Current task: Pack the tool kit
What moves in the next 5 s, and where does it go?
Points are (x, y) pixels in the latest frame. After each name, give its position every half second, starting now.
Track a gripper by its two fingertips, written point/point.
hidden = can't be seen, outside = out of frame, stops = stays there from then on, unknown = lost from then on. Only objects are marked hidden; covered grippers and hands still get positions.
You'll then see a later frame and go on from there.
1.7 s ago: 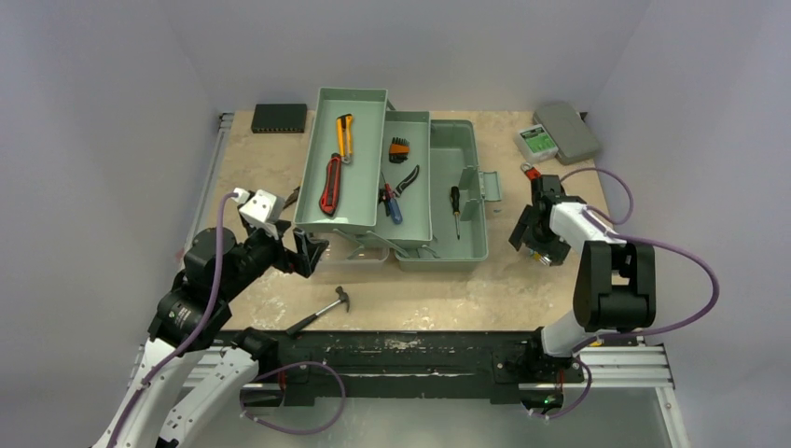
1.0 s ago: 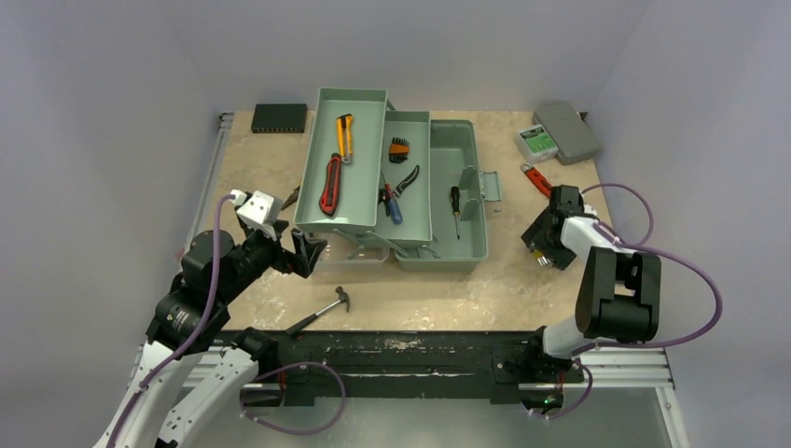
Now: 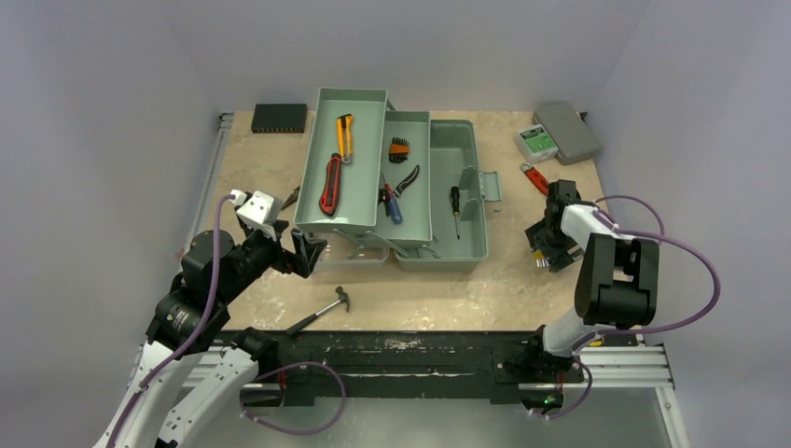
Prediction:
robot's right gripper: (536, 247)/(552, 269) (538, 244)/(554, 273) (548, 243)/(556, 276) (545, 252)/(551, 283) (546, 239)/(552, 268) (544, 247)/(548, 266) (546, 248)/(548, 263) (549, 216)/(560, 248) (536, 243)/(553, 270) (532, 243)/(550, 266) (535, 245)/(544, 257)

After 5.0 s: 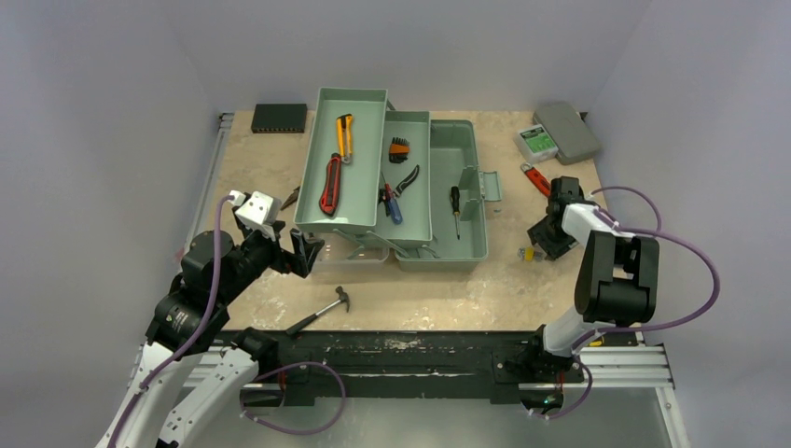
robot's right gripper: (534, 245)/(544, 256) (521, 233)/(545, 256) (503, 228)/(534, 240) (504, 241)/(535, 250) (513, 234)/(545, 245) (509, 242)/(538, 254) (510, 246)/(538, 259) (497, 234)/(521, 248) (497, 227)/(526, 244) (508, 237)/(540, 250) (498, 242)/(530, 250)

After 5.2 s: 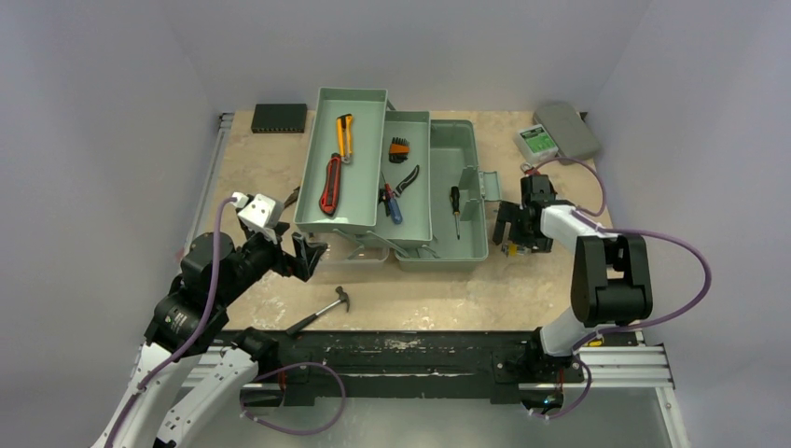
robot's right gripper: (498, 242)/(529, 250) (500, 242)/(520, 247) (505, 244)/(516, 247) (508, 237)/(518, 239) (495, 237)/(528, 246) (511, 228)/(539, 250) (523, 237)/(539, 264) (507, 240)/(521, 268) (503, 243)/(514, 264) (509, 255)/(513, 263) (510, 255)/(512, 262)

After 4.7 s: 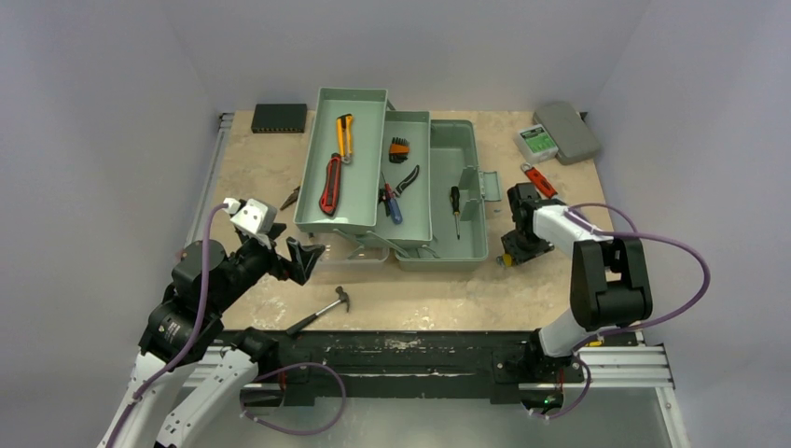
yellow hex key set: (508, 259) (507, 262) (506, 264) (505, 263) (503, 262) (501, 260) (509, 236) hidden hidden hidden hidden
robot's left gripper: (290, 226)/(324, 244) (290, 226)/(324, 244) (290, 226)/(325, 244) (290, 226)/(325, 244) (290, 226)/(325, 244) (304, 228)/(336, 248) (327, 232)/(354, 255) (332, 222)/(360, 243) (392, 255)/(414, 285) (401, 283)/(427, 306) (393, 253)/(422, 266)
robot's right gripper: (509, 255)/(513, 262) (514, 250)/(514, 252) (511, 233)/(523, 263) (503, 248)/(513, 272) (503, 257)/(506, 264) (501, 254)/(504, 262) (519, 234)/(522, 241) (499, 178)/(517, 200) (482, 221)/(510, 235) (460, 242)/(481, 252) (447, 225)/(463, 233)

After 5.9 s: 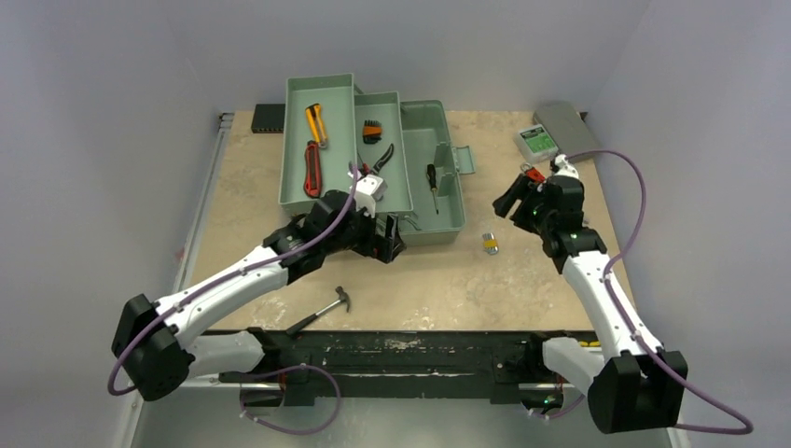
yellow hex key set: (491, 244) (491, 244) (490, 244) (485, 254) (468, 283) (461, 284) (454, 285) (453, 284) (455, 282) hidden hidden
robot's left gripper: (376, 232)/(405, 245) (390, 261)/(416, 280) (397, 262)/(423, 281) (379, 248)/(408, 267) (386, 268)/(416, 281) (406, 281)/(434, 289) (432, 296)/(443, 297) (437, 279)/(449, 280) (446, 270)/(460, 274) (448, 273)/(465, 283) (450, 272)/(462, 281)
robot's right gripper: (496, 202)/(517, 212) (490, 236)/(499, 241) (485, 237)/(500, 240) (479, 251)/(488, 253) (458, 277)/(475, 281) (460, 276)/(479, 282) (449, 281)/(461, 285) (456, 280)/(466, 287) (473, 286)/(476, 290) (497, 275)/(500, 278) (504, 278)/(507, 281)

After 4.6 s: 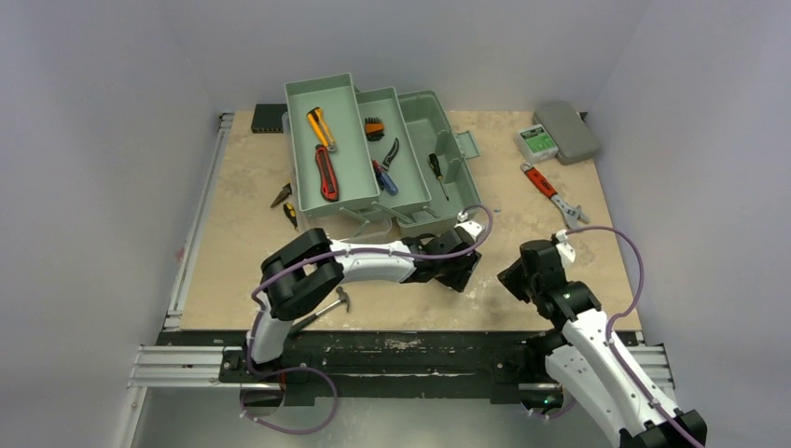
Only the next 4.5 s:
yellow hex key set: hidden hidden hidden hidden (435, 293) (443, 289) (450, 285) (436, 243) (417, 189) (404, 166)
robot's left gripper: (450, 272)/(465, 281) (452, 274)/(461, 280) (451, 275)/(459, 281) (433, 283)/(441, 288) (434, 287)/(441, 291) (442, 284)/(449, 288) (434, 282)/(449, 291) (384, 245)/(410, 260) (279, 203)/(318, 203) (247, 214)/(278, 198)
robot's right gripper: (499, 275)/(502, 278) (505, 277)/(508, 280) (507, 277)/(511, 281) (470, 282)/(485, 296) (452, 275)/(463, 290) (446, 283)/(448, 289) (449, 282)/(449, 282) (468, 232)/(468, 232) (425, 179)/(425, 179) (389, 158)/(412, 163)

